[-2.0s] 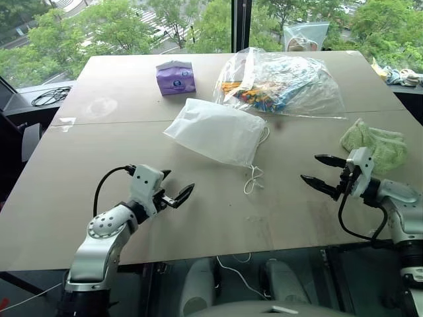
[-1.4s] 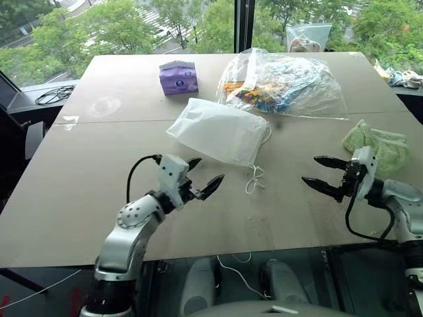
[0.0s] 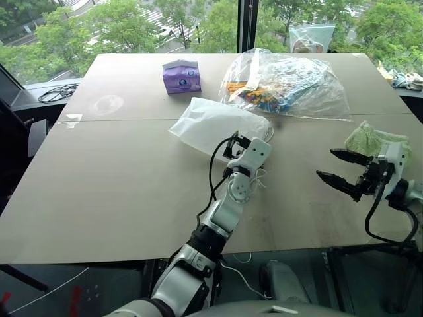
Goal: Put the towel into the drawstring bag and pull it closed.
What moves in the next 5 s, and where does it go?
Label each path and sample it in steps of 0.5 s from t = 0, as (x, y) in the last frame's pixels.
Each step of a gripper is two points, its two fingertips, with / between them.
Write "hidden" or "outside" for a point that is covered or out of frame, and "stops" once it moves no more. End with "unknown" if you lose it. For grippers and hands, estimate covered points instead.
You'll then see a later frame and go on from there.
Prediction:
white drawstring bag: (219, 132) (209, 127) (178, 123) (172, 131) (173, 130) (187, 123) (202, 120) (203, 121) (202, 122) (205, 123) (203, 116)
green towel: (376, 147) (376, 147) (376, 149) (382, 142) (382, 143) (346, 137) (278, 135) (254, 130) (251, 116) (242, 132) (234, 141)
left gripper: (238, 132)/(254, 147) (237, 138)/(246, 145) (199, 130)/(205, 133) (192, 142)/(196, 143) (193, 140)/(197, 142) (193, 121)/(196, 122) (201, 116)/(204, 118) (207, 119)/(209, 122) (212, 122)/(214, 125) (214, 116)/(217, 119) (219, 121)/(221, 123)
right gripper: (330, 151)/(316, 172) (332, 153)/(318, 173) (368, 128)/(340, 146) (389, 137)/(371, 148) (381, 145)/(370, 150) (345, 142)/(341, 145) (286, 141)/(284, 144) (266, 134)/(264, 137) (260, 116)/(258, 119) (248, 138)/(245, 142) (243, 147)/(240, 153)

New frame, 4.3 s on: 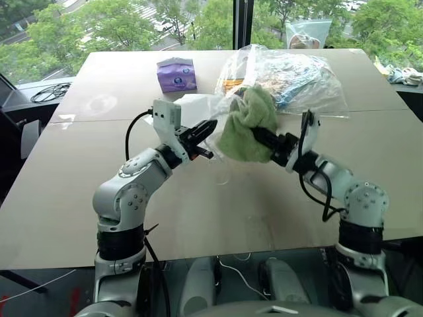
white drawstring bag: (202, 124) (210, 122) (194, 109) (205, 115) (199, 123) (197, 126) (207, 127) (217, 127) (222, 122) (220, 123) (219, 124)
green towel: (248, 125) (233, 141) (236, 140) (253, 125) (243, 127) (235, 129) (233, 130) (231, 131) (229, 125) (226, 124) (226, 124)
left gripper: (215, 120)/(217, 122) (213, 112)/(215, 114) (227, 134)/(229, 137) (237, 135)/(239, 138) (236, 130)/(238, 132) (239, 130)/(241, 133) (233, 125)/(235, 127) (227, 119)/(229, 122) (220, 106)/(222, 108) stops
right gripper: (252, 127)/(251, 131) (241, 153)/(237, 159) (247, 138)/(245, 143) (264, 121)/(260, 127) (252, 126)/(248, 135) (247, 129)/(242, 141) (246, 127)/(242, 136) (246, 125)/(242, 131) (249, 132)/(246, 136) (270, 152)/(260, 167) (262, 143)/(256, 154)

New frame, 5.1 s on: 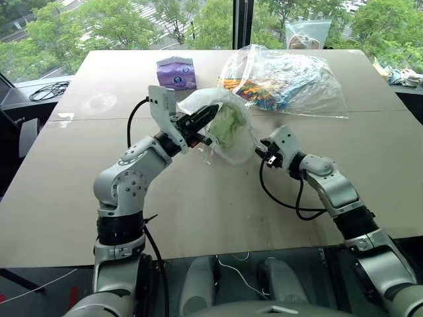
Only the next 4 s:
white drawstring bag: (219, 124) (219, 126) (218, 127) (221, 129) (221, 129) (221, 129) (213, 122) (213, 107) (226, 114)
green towel: (225, 124) (222, 130) (217, 133) (220, 132) (220, 132) (220, 132) (213, 127) (213, 112) (229, 121)
left gripper: (217, 104)/(219, 106) (204, 111)/(212, 114) (187, 122)/(198, 127) (199, 161)/(208, 168) (208, 159)/(215, 168) (189, 138)/(193, 142) (150, 124)/(153, 125) (108, 138)/(111, 139) (98, 145)/(102, 145)
right gripper: (260, 141)/(255, 150) (265, 139)/(263, 145) (267, 137)/(266, 141) (266, 136)/(265, 140) (270, 134)/(268, 138) (271, 134)/(269, 138) (272, 134)/(272, 138) (329, 110)/(327, 112) (362, 129)/(360, 132)

